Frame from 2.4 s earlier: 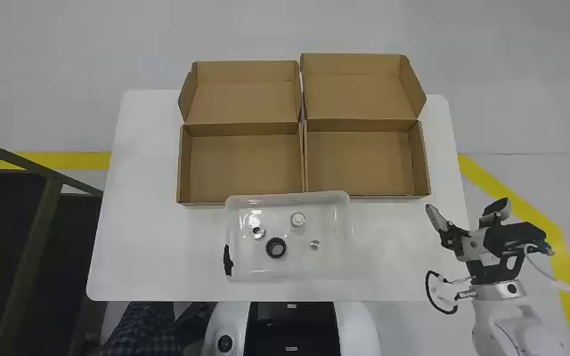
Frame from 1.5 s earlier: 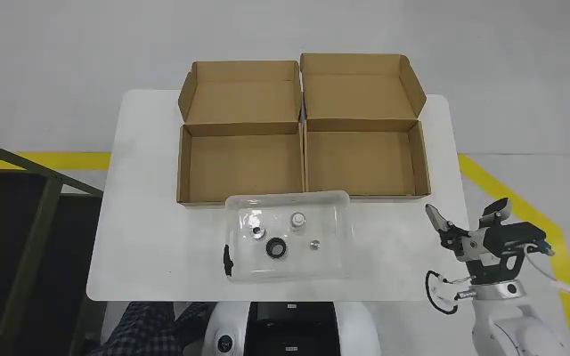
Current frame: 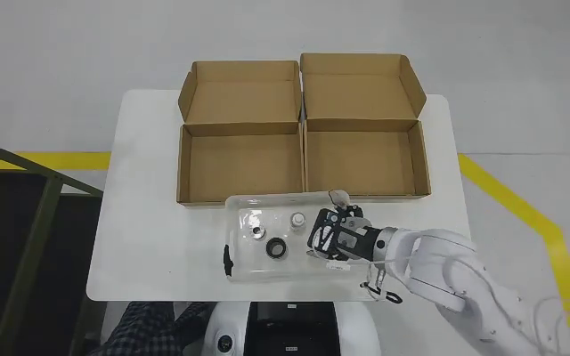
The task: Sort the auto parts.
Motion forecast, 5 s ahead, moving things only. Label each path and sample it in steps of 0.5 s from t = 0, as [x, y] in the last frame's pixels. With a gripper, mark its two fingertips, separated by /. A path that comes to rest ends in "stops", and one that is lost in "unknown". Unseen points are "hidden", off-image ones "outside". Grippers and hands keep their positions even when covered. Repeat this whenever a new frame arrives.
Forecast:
small amber bottle with silver cap: hidden hidden hidden hidden hidden hidden hidden [327, 231] [334, 206] [354, 170] [349, 166]
robot's right gripper: [308, 256]/[331, 196] [303, 263]/[322, 205] [306, 263]/[321, 213] [309, 260]/[320, 219] [309, 256]/[316, 227] [311, 249]/[314, 238] [312, 247]/[314, 238] [320, 237]/[323, 227] [326, 212]/[331, 201] [353, 168]/[358, 157] [350, 161]/[355, 151]

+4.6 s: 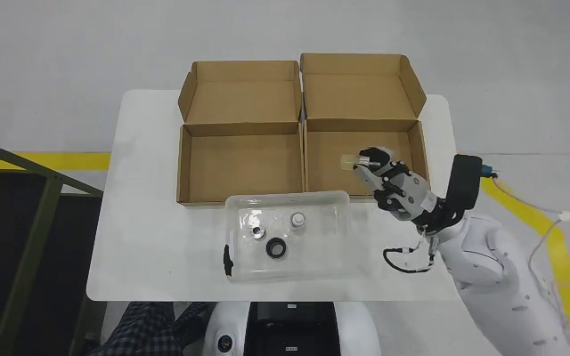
small amber bottle with silver cap: [358, 162] [347, 168] [336, 173] [332, 171] [333, 163] [333, 157] stops
robot's right gripper: [355, 165]/[359, 155] [349, 162]/[354, 151] [328, 176]/[333, 167] [336, 165]/[342, 159] [333, 156]/[339, 151] [327, 157]/[333, 151] [323, 162]/[332, 153] [320, 160]/[339, 141] [305, 204]/[331, 157] [294, 244]/[314, 188] [287, 248]/[301, 202]

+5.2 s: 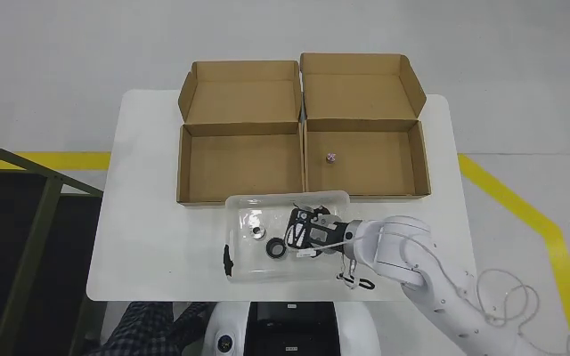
white spray bottle: hidden hidden hidden hidden [289, 219] [308, 201] [333, 178] [351, 168] [346, 164] [357, 155] [362, 152]
robot's right gripper: [287, 248]/[299, 205] [288, 240]/[298, 207] [289, 229]/[294, 213] [287, 231]/[291, 213] [279, 232]/[284, 211] [294, 204]/[301, 181] [325, 186]/[330, 164] [345, 175]/[348, 155] [337, 170]/[344, 151] [348, 157]/[359, 143] [353, 153]/[365, 143]

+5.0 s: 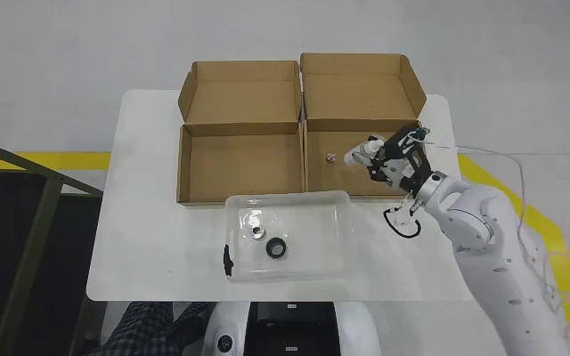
robot's right gripper: [353, 153]/[365, 143] [350, 149]/[362, 140] [346, 151]/[360, 142] [339, 158]/[380, 129] [334, 172]/[379, 123] [301, 229]/[326, 166] [284, 254]/[300, 191] [281, 265]/[291, 204] [280, 269]/[287, 210] [276, 271]/[283, 214] [270, 265]/[274, 227]

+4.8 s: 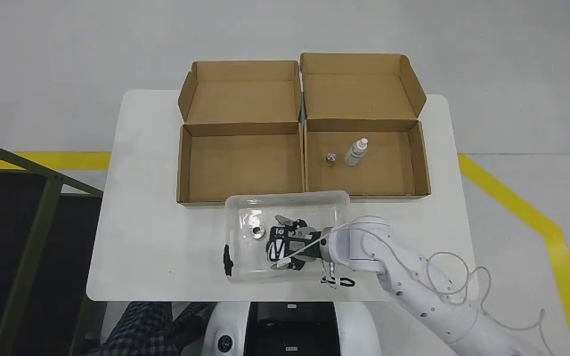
black cylindrical part: [276, 247] [270, 244] [274, 239] [281, 228] [290, 214] [299, 201] [308, 187] [304, 179] [294, 171] [283, 168] [278, 169]
robot's right gripper: [274, 271]/[279, 218] [268, 258]/[270, 233] [271, 254]/[274, 229] [276, 243]/[279, 215] [288, 220]/[293, 191] [298, 207]/[304, 179] [300, 202]/[305, 175] [295, 198]/[301, 172] [285, 180]/[295, 158] [273, 178]/[284, 157] [269, 178]/[280, 159]

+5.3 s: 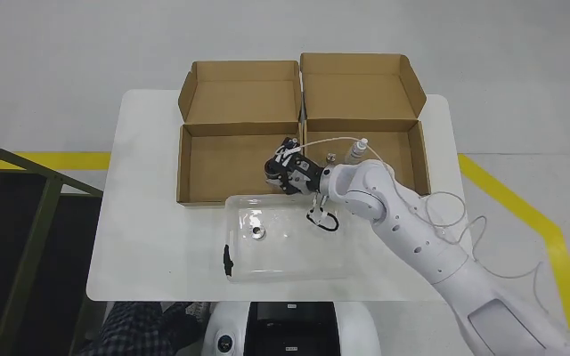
robot's right gripper: [268, 181]/[279, 162] [271, 177]/[282, 158] [272, 177]/[282, 159] [265, 184]/[281, 154] [256, 195]/[275, 143] [251, 246]/[263, 182] [251, 258]/[260, 199] [252, 261]/[260, 203] [253, 255]/[259, 209] [250, 240]/[253, 224] [249, 243]/[250, 228]

